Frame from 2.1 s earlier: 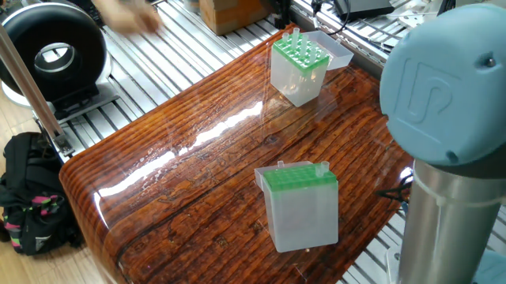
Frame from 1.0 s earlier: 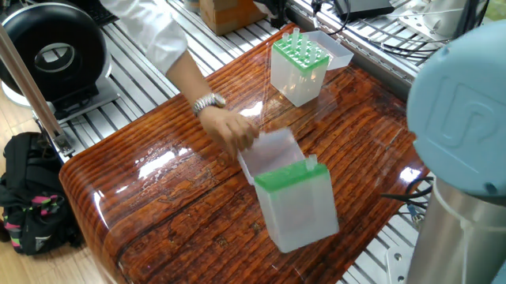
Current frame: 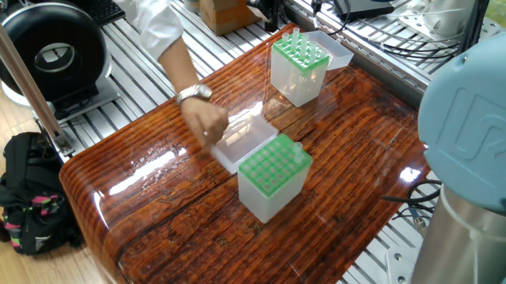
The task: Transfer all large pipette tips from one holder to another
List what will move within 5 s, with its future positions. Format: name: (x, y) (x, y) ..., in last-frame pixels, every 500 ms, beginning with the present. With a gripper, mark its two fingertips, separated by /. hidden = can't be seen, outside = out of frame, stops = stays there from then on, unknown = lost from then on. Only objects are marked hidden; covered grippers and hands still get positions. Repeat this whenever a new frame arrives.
gripper: (270, 37)/(271, 36) (274, 39)/(275, 39) (281, 43)/(282, 42) (282, 52)/(283, 51) (274, 52)/(274, 52) (268, 52)/(268, 52) (264, 58)/(264, 57) (262, 62)/(263, 62) (258, 63)/(259, 63) (269, 79)/(270, 79) (273, 94)/(274, 93)

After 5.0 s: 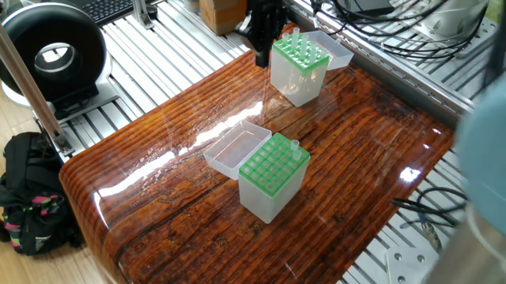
gripper: (262, 68)/(262, 68) (274, 87)/(274, 86) (274, 98)/(275, 98) (277, 103)/(281, 99) (272, 101)/(277, 96) (263, 101)/(272, 93) (275, 103)/(282, 97) (284, 119)/(296, 110) (283, 127)/(297, 116) (276, 132)/(289, 122) (274, 136)/(287, 127)

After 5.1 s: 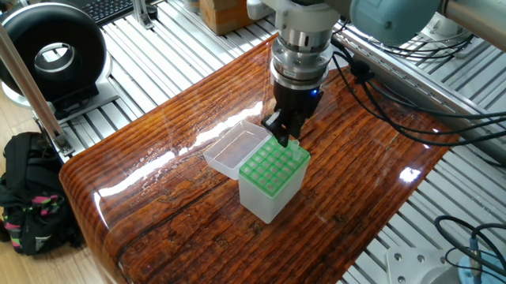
large clear pipette tip: (292, 168) (292, 168) (292, 168) (292, 168) (292, 168) (292, 168) (291, 168) (291, 169) (289, 173) (287, 178) (287, 182)
gripper: (280, 144)/(292, 135) (286, 146)/(297, 138) (288, 148)/(299, 140) (287, 149)/(297, 141) (288, 150)/(299, 143) (291, 149)/(299, 144) (291, 148)/(296, 145) (291, 146)/(294, 145) (293, 144)/(295, 142) (296, 145)/(298, 144) (303, 142)/(304, 140)

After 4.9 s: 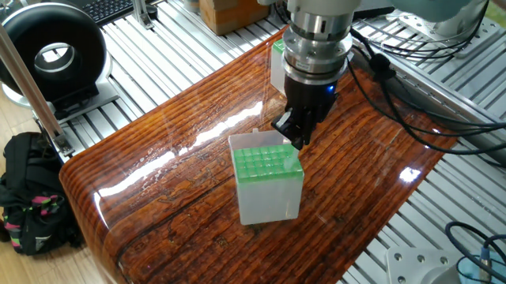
large clear pipette tip: (292, 163) (301, 161) (319, 153) (333, 144) (336, 100) (336, 81) (333, 77) (330, 73) (331, 59) (325, 37) (311, 17)
large clear pipette tip: (286, 180) (290, 189) (293, 195) stops
gripper: (297, 144)/(299, 143) (305, 141)/(307, 140) (316, 137)/(318, 136) (336, 126)/(337, 125) (350, 96)/(351, 95) (347, 60)/(348, 59) (346, 51)/(347, 50) (342, 54)/(343, 54) (338, 33)/(339, 32) (335, 9)/(335, 9) (323, 2)/(324, 2)

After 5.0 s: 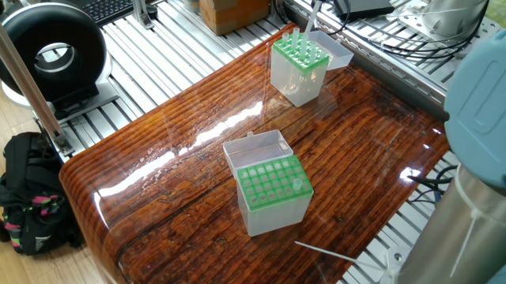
large clear pipette tip: (311, 17) (305, 25) (307, 29) (311, 31) (311, 31) (311, 32) (311, 35) stops
gripper: (319, 2)/(319, 2) (311, 6)/(311, 6) (313, 13)/(314, 12) (316, 14)/(316, 14) (318, 16)/(318, 15) (317, 16)/(318, 16) (317, 17)/(317, 17) (317, 19)/(318, 18) (317, 21)/(319, 18) (318, 22)/(321, 16) (318, 23)/(322, 15)

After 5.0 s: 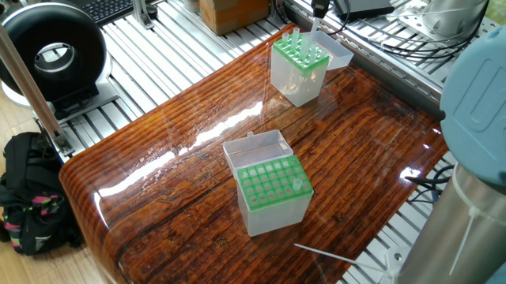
large clear pipette tip: (311, 36) (311, 36) (311, 36) (311, 36) (311, 36) (310, 39) (304, 54) hidden hidden hidden hidden
gripper: (317, 21)/(319, 17) (318, 22)/(321, 15) (318, 23)/(322, 15) (316, 25)/(321, 17) (310, 51)/(316, 45) (308, 82)/(314, 76) (316, 79)/(321, 72) (317, 95)/(322, 87) (303, 144)/(309, 136) (299, 162)/(307, 151) (297, 174)/(305, 162)

